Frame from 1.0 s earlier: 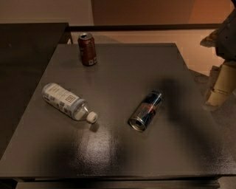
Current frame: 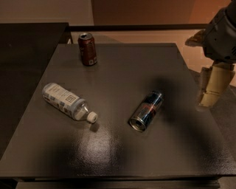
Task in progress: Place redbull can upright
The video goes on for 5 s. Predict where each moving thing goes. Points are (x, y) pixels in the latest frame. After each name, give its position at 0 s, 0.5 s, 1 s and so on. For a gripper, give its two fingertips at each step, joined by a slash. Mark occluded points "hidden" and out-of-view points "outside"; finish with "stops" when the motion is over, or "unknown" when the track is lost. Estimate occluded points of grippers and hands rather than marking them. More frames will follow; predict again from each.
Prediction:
blue and silver Red Bull can: (146, 111) (146, 111) (146, 111) (146, 111) (146, 111) (146, 111) (146, 111) (145, 109) (144, 104) (144, 91) (143, 76)
robot gripper: (185, 44)/(201, 110) (162, 50)/(190, 116) (141, 62)/(181, 125) (127, 75)/(177, 130) (120, 86)/(176, 132) (118, 96)/(174, 133) (120, 105)/(168, 133) (127, 106)/(155, 123) (129, 101)/(149, 116) (130, 85)/(145, 102) (132, 67)/(142, 85)

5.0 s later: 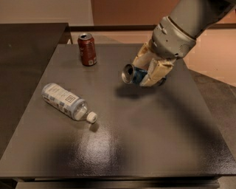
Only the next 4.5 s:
blue and silver Red Bull can: (143, 76) (140, 69) (139, 65) (142, 65) (145, 66) (148, 68) (150, 72) (151, 74) (151, 76) (151, 76)
robot gripper: (132, 67)/(142, 85) (133, 57)/(138, 76) (136, 50)/(135, 70) (141, 49)/(138, 70) (145, 51)/(141, 70) (150, 53)/(144, 72) (152, 57)/(146, 74) (154, 61)/(147, 76) (155, 63)/(148, 78) (155, 64)/(148, 78)

